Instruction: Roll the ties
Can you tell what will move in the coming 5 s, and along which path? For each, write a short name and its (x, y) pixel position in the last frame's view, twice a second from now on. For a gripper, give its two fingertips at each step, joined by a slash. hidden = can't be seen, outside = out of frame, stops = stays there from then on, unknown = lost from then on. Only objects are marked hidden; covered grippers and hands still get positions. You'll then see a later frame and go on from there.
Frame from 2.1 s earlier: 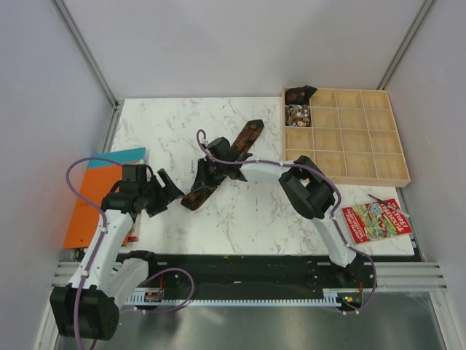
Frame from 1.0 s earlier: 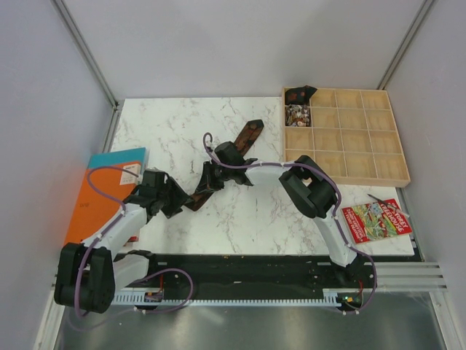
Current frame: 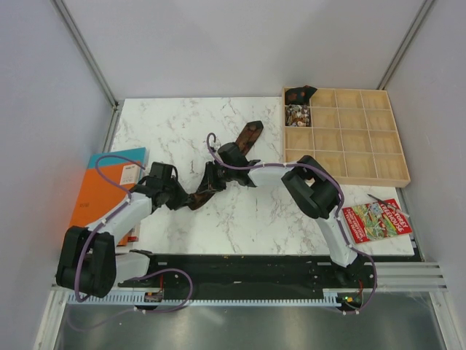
brown patterned tie: (223, 167) (221, 173) (219, 177) (216, 180) (210, 183) (210, 184) (211, 183) stops
robot's left gripper: (188, 202)/(191, 199) (182, 208)/(186, 206) (180, 211)/(183, 209) (174, 210)/(178, 208) (172, 212)/(176, 210) (178, 211)/(182, 210) (184, 208)/(188, 206) (187, 205)/(191, 203) (182, 199)/(199, 193) (176, 187)/(196, 180) (147, 191)/(165, 180)
robot's right gripper: (198, 192)/(199, 193) (194, 189)/(196, 190) (187, 204)/(187, 204) (182, 209)/(183, 209) (179, 214)/(179, 214) (182, 216)/(182, 216) (189, 216)/(189, 216) (198, 215)/(199, 215) (204, 215)/(205, 215) (193, 204)/(195, 204) (181, 197)/(183, 197)

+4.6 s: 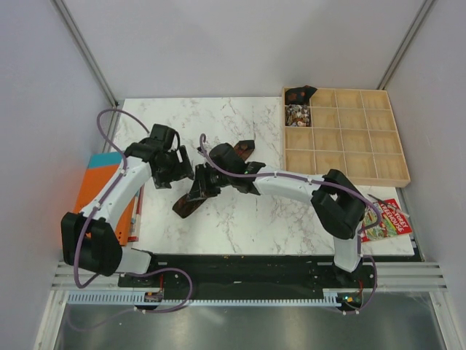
robot's left gripper: (171, 185)/(191, 178) (143, 191)/(160, 180) (153, 201)/(166, 191) (161, 206)/(174, 195) (170, 214)/(181, 204) (174, 215)/(184, 205) (179, 212)/(186, 206) (180, 208)/(183, 205) (178, 212)/(181, 210) (176, 213)/(179, 211) (172, 212)/(175, 210)
robot's right gripper: (188, 199)/(190, 199) (181, 198)/(182, 198) (185, 198)/(186, 198) (190, 197)/(191, 197) (190, 198)/(191, 198) (191, 197)/(191, 197) (191, 197)/(192, 197) (191, 197)/(192, 197) (190, 197)/(190, 197) (185, 209)/(185, 209) (181, 211)/(182, 211)

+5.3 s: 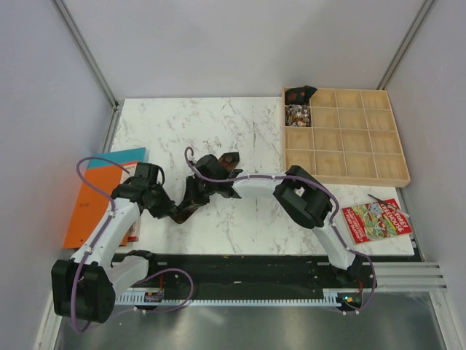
robot's left gripper: (172, 212)/(175, 210) (176, 212)/(179, 210) (177, 212)/(180, 210) (182, 210)/(185, 208) (184, 207)/(188, 206) (188, 204)/(191, 202) (185, 201)/(202, 195) (176, 188)/(192, 182) (166, 197)/(168, 196) (176, 203)/(177, 203) (182, 205)/(182, 205)
robot's right gripper: (182, 208)/(182, 208) (185, 199)/(186, 199) (181, 209)/(181, 209) (183, 210)/(183, 210) (187, 205)/(191, 205) (199, 192)/(207, 194) (211, 192)/(219, 194) (211, 193)/(217, 193) (203, 211)/(210, 208) (196, 221)/(203, 217) (191, 220)/(197, 216)

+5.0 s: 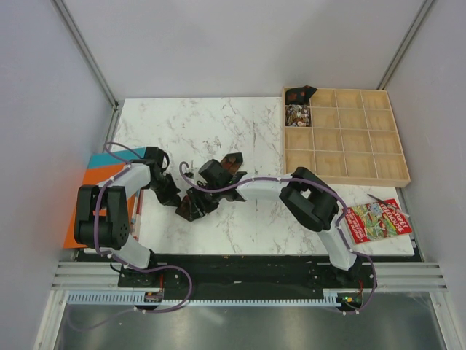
brown patterned tie: (207, 190) (207, 190) (207, 190) (207, 190) (209, 188) (210, 188) (211, 188) (211, 188) (215, 187) (217, 189) (216, 194)
robot's left gripper: (182, 205)/(182, 205) (179, 205)/(182, 203) (171, 192)/(173, 191) (169, 197)/(171, 196) (172, 198)/(173, 198) (175, 205)/(183, 200) (179, 212)/(189, 204) (183, 213)/(192, 205) (190, 207)/(194, 203) (188, 205)/(190, 203) (183, 209)/(186, 207)
robot's right gripper: (191, 220)/(197, 216) (199, 222)/(206, 217) (187, 200)/(190, 197) (184, 204)/(186, 203) (187, 199)/(189, 199) (191, 201)/(193, 200) (194, 201)/(195, 200) (195, 200)/(196, 200) (197, 199)/(198, 199) (196, 200)/(197, 200) (200, 202)/(201, 202)

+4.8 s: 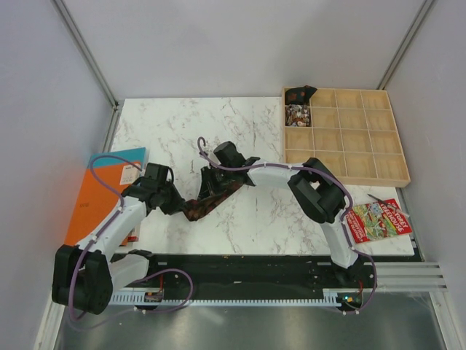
brown patterned tie: (217, 193) (215, 196) (211, 199) (208, 201) stops
robot's left gripper: (184, 208)/(187, 206) (179, 214)/(189, 207) (175, 218)/(191, 207) (167, 209)/(177, 201) (176, 206)/(183, 201) (182, 215)/(188, 211) (179, 213)/(188, 207) (163, 197)/(179, 186) (164, 211)/(177, 200) (168, 220)/(180, 208) (170, 222)/(182, 211)
robot's right gripper: (199, 200)/(200, 200) (206, 206)/(207, 206) (211, 202)/(212, 202) (207, 224)/(208, 223) (197, 230)/(197, 230) (191, 230)/(192, 230) (186, 230)/(188, 229) (195, 225)/(199, 223) (191, 189)/(191, 189) (190, 209)/(190, 209) (192, 209)/(192, 209)

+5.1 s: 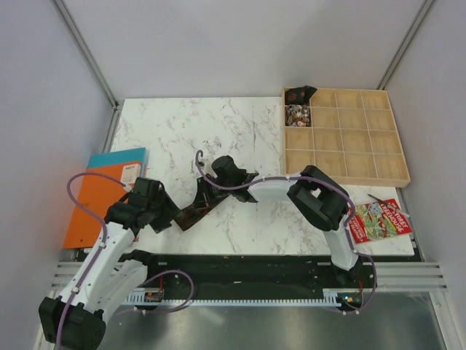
robot's left gripper: (171, 223)/(182, 213) (174, 229)/(184, 219) (175, 225)/(185, 215) (179, 225)/(188, 217) (185, 217)/(189, 214) (182, 214)/(187, 211) (180, 217)/(185, 213) (176, 219)/(182, 216) (175, 218)/(180, 215) (178, 217)/(183, 215) (184, 214)/(189, 213)
robot's right gripper: (192, 208)/(192, 208) (195, 209)/(195, 209) (195, 209)/(195, 209) (195, 209)/(195, 209) (196, 207)/(196, 207) (194, 202)/(194, 202) (191, 204)/(191, 204) (187, 217)/(187, 217) (185, 218)/(185, 218) (185, 220)/(185, 220) (192, 214)/(192, 214)

